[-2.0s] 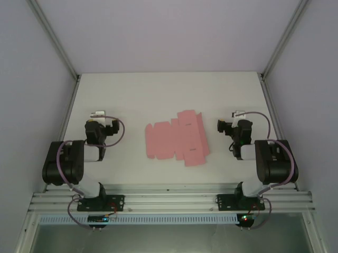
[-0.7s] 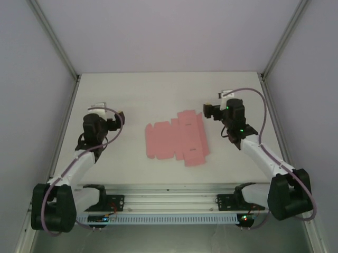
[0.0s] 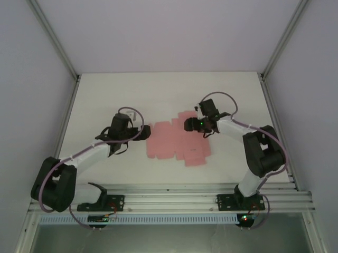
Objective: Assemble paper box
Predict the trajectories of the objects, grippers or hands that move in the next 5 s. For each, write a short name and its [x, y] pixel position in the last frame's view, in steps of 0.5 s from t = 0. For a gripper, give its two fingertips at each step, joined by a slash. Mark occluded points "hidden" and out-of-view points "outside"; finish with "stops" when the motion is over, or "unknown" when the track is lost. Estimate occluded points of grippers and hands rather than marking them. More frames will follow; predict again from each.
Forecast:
pink paper box: [178, 139] [179, 137] [179, 134] [179, 120] [176, 105] [172, 100] [166, 106] [157, 119] [163, 126] [170, 132] [172, 135]
robot's left gripper: [131, 127]/[148, 127] [143, 133]/[157, 131] [156, 133]/[162, 131] [159, 120]/[160, 120] [150, 108]/[151, 108] [147, 107]/[148, 107] [143, 107]/[143, 107] [137, 122]/[144, 120] [124, 136]/[139, 130] [123, 127]/[138, 120] [136, 122]/[153, 120]
robot's right gripper: [185, 125]/[197, 126] [190, 124]/[199, 127] [191, 123]/[199, 126] [196, 115]/[207, 118] [208, 110]/[214, 111] [206, 105]/[206, 105] [193, 105]/[193, 104] [180, 109]/[180, 109] [181, 121]/[181, 121] [178, 116]/[178, 116] [179, 116]/[179, 116]

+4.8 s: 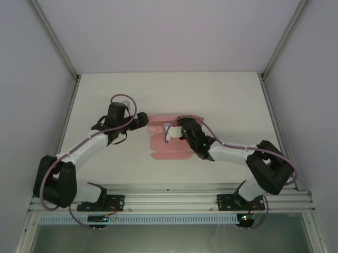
robot's left gripper: [130, 121]/[146, 116] [140, 120]/[157, 118] [132, 120]/[148, 116] [137, 118]/[142, 117] [150, 117]/[153, 117] [153, 116]/[154, 116] [160, 119]/[160, 119] [169, 124]/[170, 125] [145, 119]/[160, 127] [110, 112]/[125, 108] [142, 108]/[152, 110]
robot's right gripper: [178, 116]/[178, 116] [181, 117]/[181, 116] [184, 113]/[184, 113] [186, 114]/[186, 114] [187, 115]/[187, 115] [188, 115]/[188, 114] [188, 114]/[188, 113] [189, 115]/[189, 115] [187, 117]/[187, 117] stops

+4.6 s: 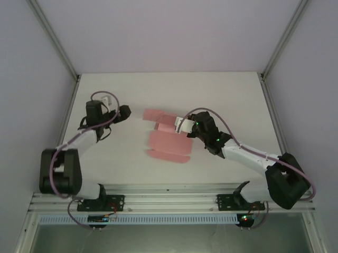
pink paper box: [171, 135] [173, 137] [175, 138] [176, 139] [177, 135] [178, 136] [178, 136] [178, 136] [178, 134] stops
robot's left gripper: [115, 111]/[128, 107] [146, 109]/[156, 113] [156, 115]/[164, 122] [157, 116]/[166, 122] [139, 117]/[149, 119] [154, 125]/[160, 128] [161, 123]/[166, 126] [164, 121]/[169, 124] [165, 119]/[166, 119] [164, 115]/[164, 115] [167, 116]/[168, 116]

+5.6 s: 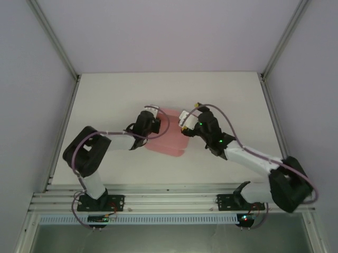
pink paper box: [168, 131] [165, 129] [161, 132] [164, 129] [162, 128] [160, 126] [160, 126] [160, 127] [158, 128] [157, 128] [156, 131]
robot's left gripper: [157, 115]/[157, 115] [148, 113]/[149, 113] [146, 115]/[146, 115] [150, 115]/[150, 115] [148, 114]/[148, 114] [142, 114]/[143, 114] [142, 114]/[142, 114] [144, 116]/[144, 116] [143, 117]/[143, 116] stops
robot's right gripper: [184, 121]/[195, 105] [192, 101]/[213, 93] [183, 108]/[201, 100] [172, 114]/[187, 102] [170, 111]/[185, 100] [193, 109]/[213, 101] [187, 121]/[204, 114] [178, 111]/[195, 104] [165, 114]/[181, 105] [184, 117]/[201, 107] [193, 107]/[206, 104]

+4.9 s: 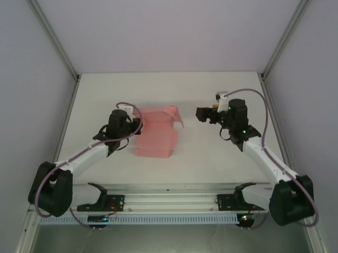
pink paper box: [157, 131] [152, 133] [152, 133] [153, 133] [153, 133] [152, 132] [156, 127] [160, 123] [164, 122] [164, 123] [161, 128]
robot's left gripper: [140, 118]/[141, 118] [141, 117]/[141, 117] [136, 120]/[137, 120] [138, 119]/[138, 119] [138, 120]/[139, 120] [137, 119]/[137, 119] [138, 119]/[138, 119] [137, 113]/[137, 113] [143, 115]/[144, 115] [147, 118]/[147, 118] [147, 113]/[148, 113]
robot's right gripper: [197, 107]/[212, 104] [170, 116]/[180, 111] [165, 116]/[177, 110] [176, 118]/[185, 112] [164, 121]/[170, 114] [160, 122]/[167, 116] [164, 114]/[167, 111] [171, 101]/[171, 101] [176, 105]/[177, 104] [169, 113]/[181, 107] [177, 107]/[192, 101]

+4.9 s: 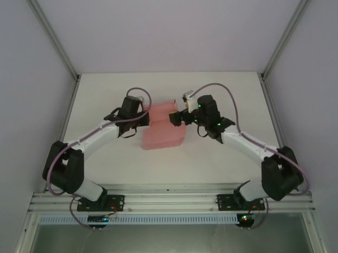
pink paper box: [163, 125] [155, 139] [150, 137] [156, 134] [158, 132] [158, 131] [158, 131] [156, 125] [159, 119] [167, 121] [168, 126]
robot's left gripper: [147, 115]/[147, 115] [151, 120]/[151, 121] [153, 118]/[153, 118] [158, 115]/[159, 121] [162, 104]/[167, 121] [128, 99]/[147, 102] [109, 119]/[126, 111] [109, 120]/[125, 112] [106, 118]/[122, 110] [110, 117]/[127, 110] [136, 112]/[151, 114]
robot's right gripper: [170, 112]/[185, 103] [200, 111]/[218, 111] [209, 124]/[226, 126] [212, 127]/[230, 130] [208, 126]/[225, 128] [180, 125]/[194, 116] [157, 124]/[165, 112] [155, 121]/[158, 117] [176, 120]/[176, 120] [178, 132]/[182, 132] [173, 120]/[192, 118]

